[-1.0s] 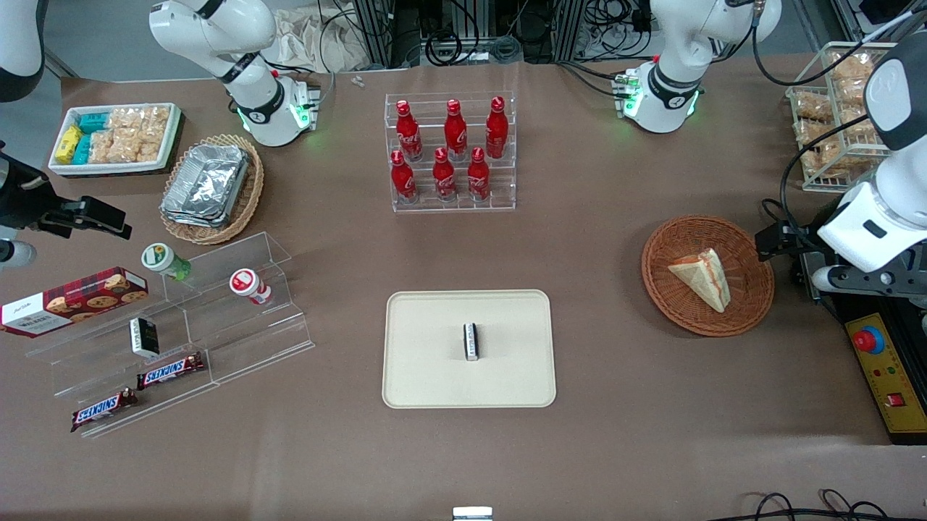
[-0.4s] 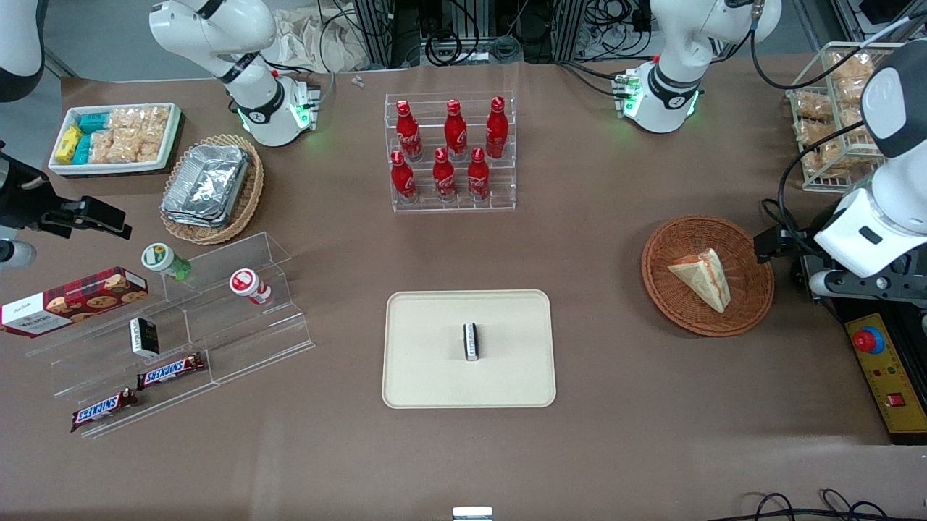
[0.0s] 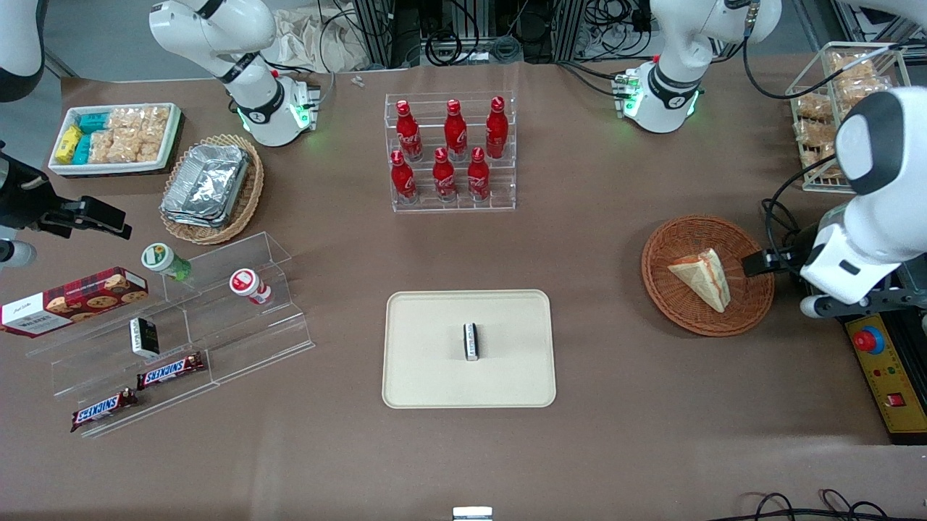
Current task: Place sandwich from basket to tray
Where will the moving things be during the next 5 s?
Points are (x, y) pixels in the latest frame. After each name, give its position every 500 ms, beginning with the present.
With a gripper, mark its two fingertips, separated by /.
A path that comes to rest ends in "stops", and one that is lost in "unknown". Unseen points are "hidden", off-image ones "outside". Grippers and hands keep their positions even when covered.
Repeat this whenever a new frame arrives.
wrapped triangular sandwich: (704, 276) (704, 276) (704, 276) (704, 276) (704, 276) (704, 276) (704, 276) (706, 280) (715, 281) (730, 279) (658, 302)
gripper: (747, 274)/(800, 267) (719, 283)/(752, 256) (707, 270)/(734, 241) (704, 272)/(728, 244) (700, 274)/(723, 248) (699, 282)/(721, 255) (697, 284)/(720, 258) (697, 280)/(707, 269) (705, 273)/(710, 267) (750, 259)/(760, 256) (616, 285)/(626, 284)

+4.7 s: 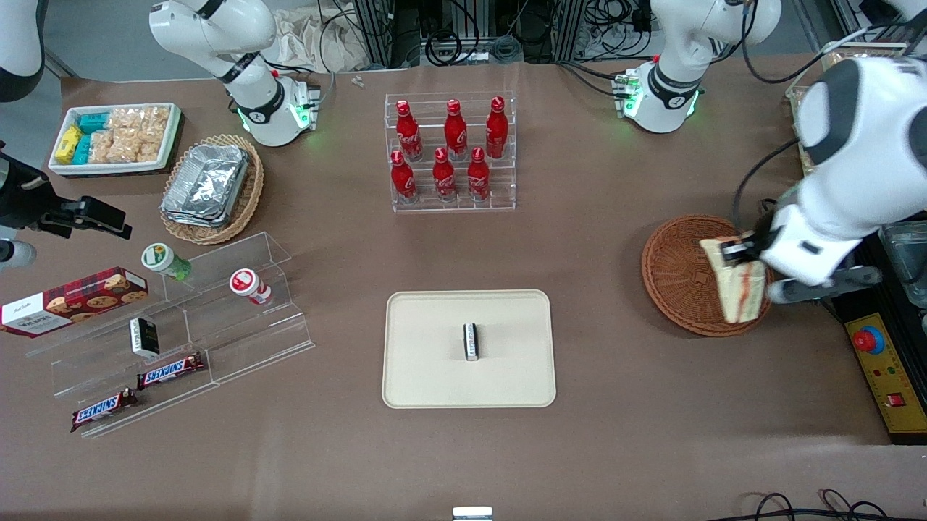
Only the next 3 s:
wrapped triangular sandwich: (736, 278) (617, 314) (517, 344) hidden hidden (537, 355) (537, 355)
gripper: (729, 265)/(740, 263) (568, 304)/(578, 303) (520, 334)/(528, 335) (528, 340)/(537, 340) (527, 347)/(561, 347) (533, 343)/(577, 341) (597, 318)/(644, 312)

